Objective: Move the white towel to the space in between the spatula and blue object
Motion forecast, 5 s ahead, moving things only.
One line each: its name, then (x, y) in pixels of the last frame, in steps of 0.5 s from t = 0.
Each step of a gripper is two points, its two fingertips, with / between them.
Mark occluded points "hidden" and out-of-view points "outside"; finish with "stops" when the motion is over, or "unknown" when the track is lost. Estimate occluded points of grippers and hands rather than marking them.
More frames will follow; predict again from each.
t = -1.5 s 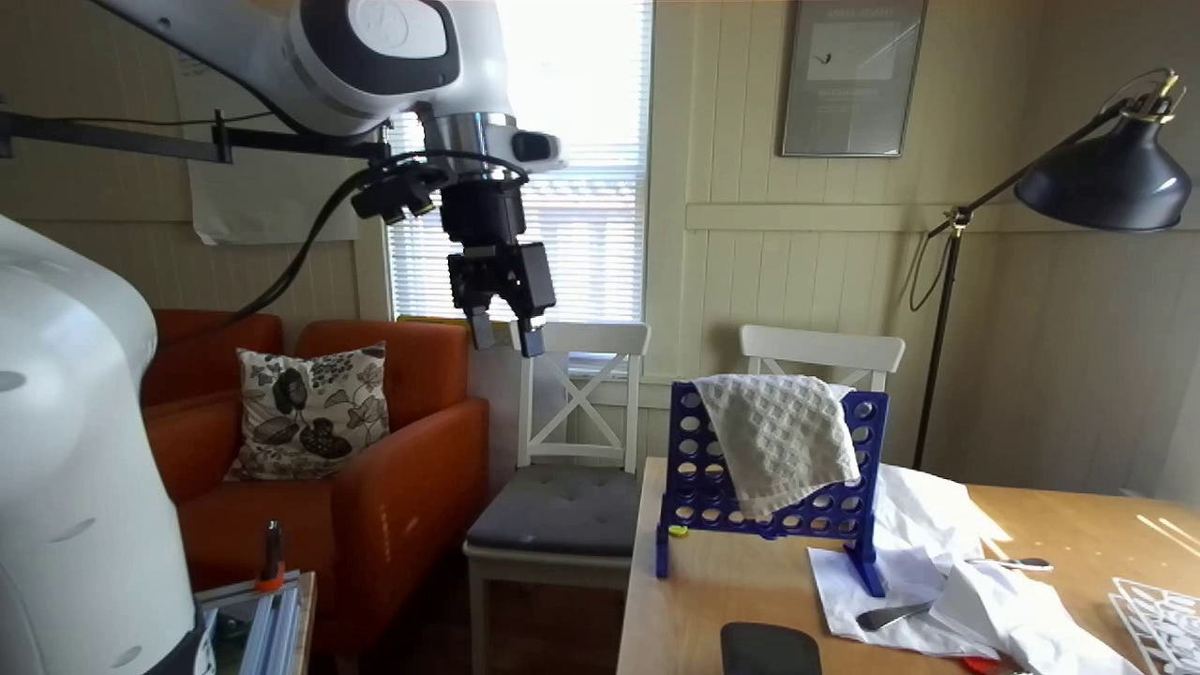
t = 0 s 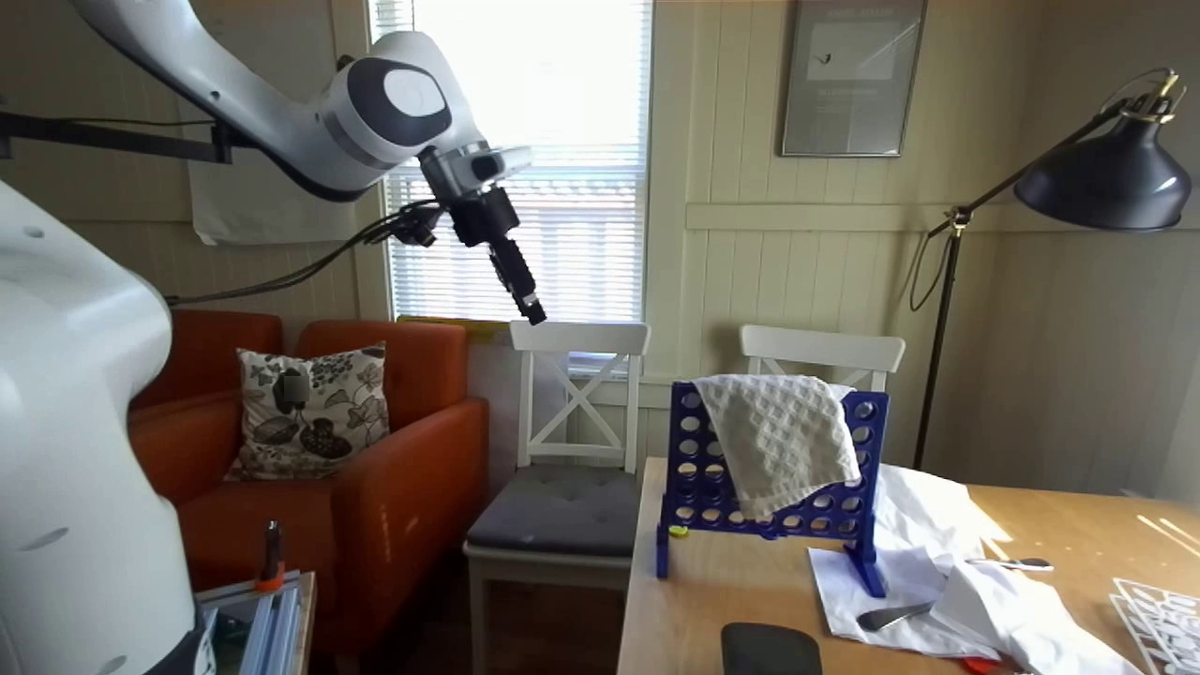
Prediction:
white textured towel: (780, 437) (780, 437) (780, 437) (780, 437) (780, 437) (780, 437) (780, 437) (780, 437) (779, 435) (773, 417) (812, 399)
gripper: (540, 324)/(531, 317) (625, 319)/(615, 312) (648, 346)/(645, 337) (679, 350)/(676, 342) (676, 367)/(673, 359) (684, 378)/(681, 370) (687, 390)/(685, 382) (690, 396)/(689, 392) (693, 391)/(693, 391) (741, 301)/(741, 301) (824, 227)/(825, 226)

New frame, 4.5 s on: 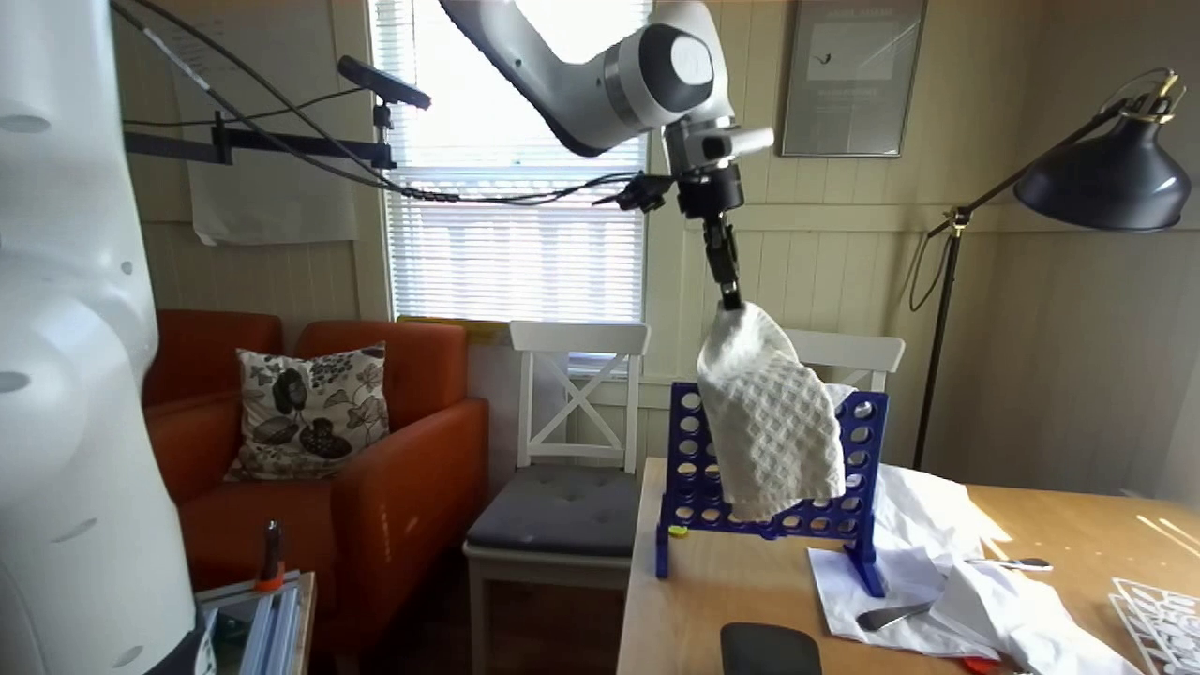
white textured towel: (771, 418) (809, 401) (879, 477) (926, 533) hidden hidden hidden hidden (849, 615) (814, 611) (753, 621)
gripper: (737, 309)/(737, 308) (818, 228)/(819, 227) (897, 265)/(900, 263) (918, 354)/(922, 352) (999, 484)/(1005, 482) outside outside (1161, 583)/(1159, 579) (966, 537)/(963, 533) (749, 474)/(748, 472) (723, 485)/(722, 483)

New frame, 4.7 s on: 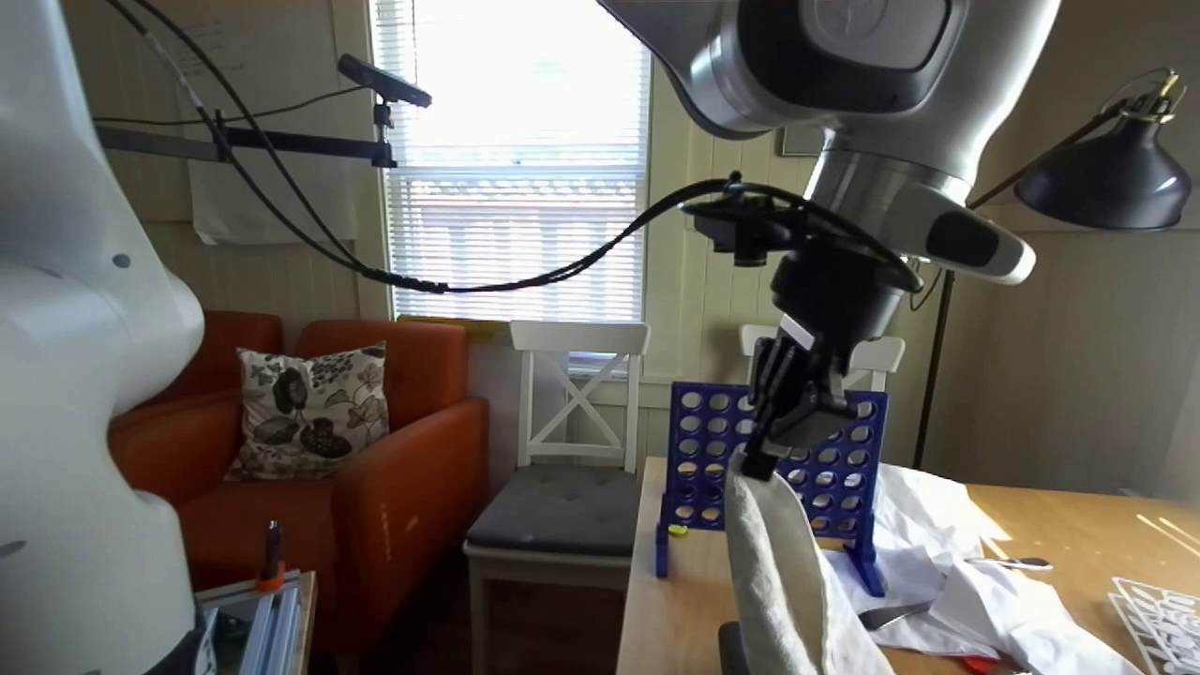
white textured towel: (795, 609) (732, 627) (686, 656) (684, 669) stops
gripper: (752, 476)/(751, 474) (694, 509)/(694, 506) (644, 605)/(643, 602) (756, 642)/(739, 600) outside/(879, 672) outside outside outside outside outside outside

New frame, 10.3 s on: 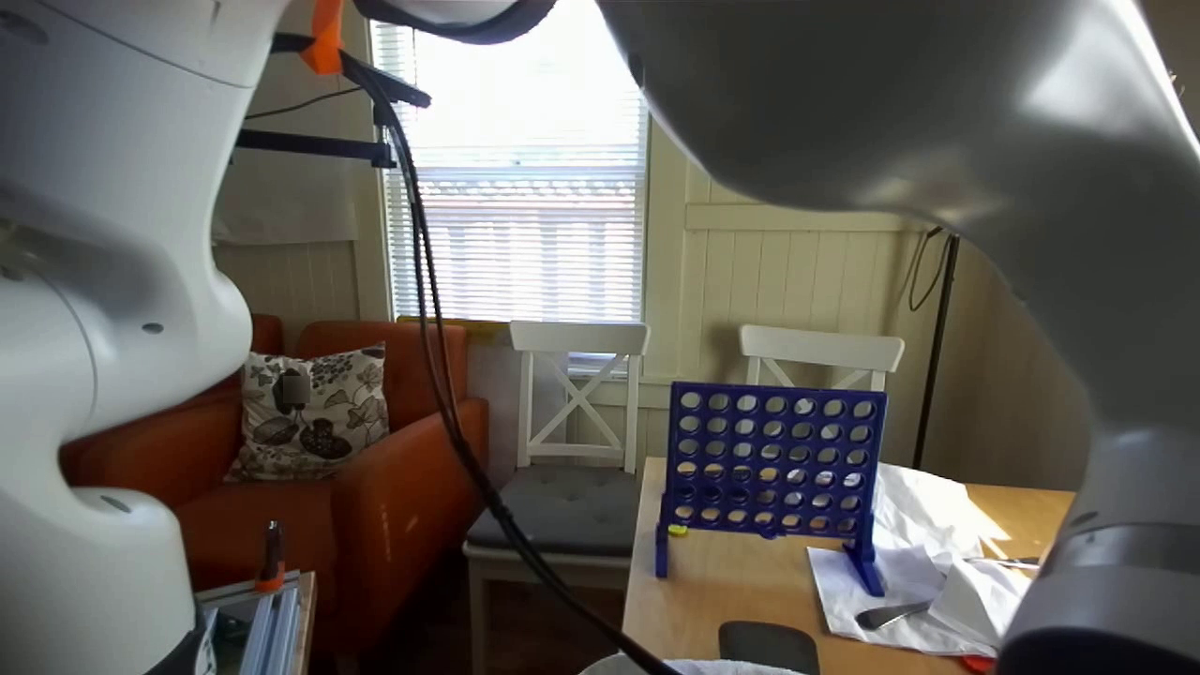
white textured towel: (684, 669) (684, 669) (680, 669) (669, 669) (671, 664) (687, 587) (720, 580) (757, 590) (758, 599) (757, 608) (756, 617)
gripper: outside outside outside (653, 588)/(649, 584) (650, 564)/(646, 560) (705, 436)/(701, 433) (770, 407)/(764, 404) (825, 432)/(777, 411) (856, 457)/(773, 420) (898, 516)/(806, 470) (930, 628)/(823, 562)

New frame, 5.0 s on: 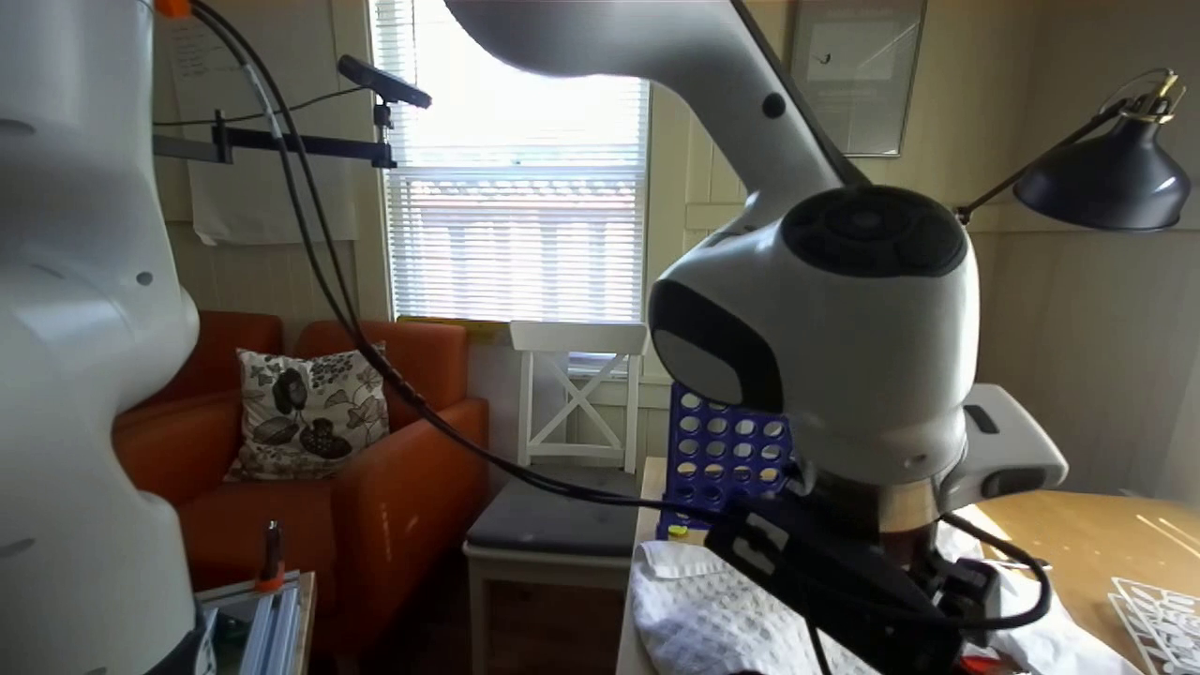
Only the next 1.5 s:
gripper: (930, 628)/(823, 562) outside/(736, 616) (815, 665)/(736, 590) (823, 633)/(746, 569)

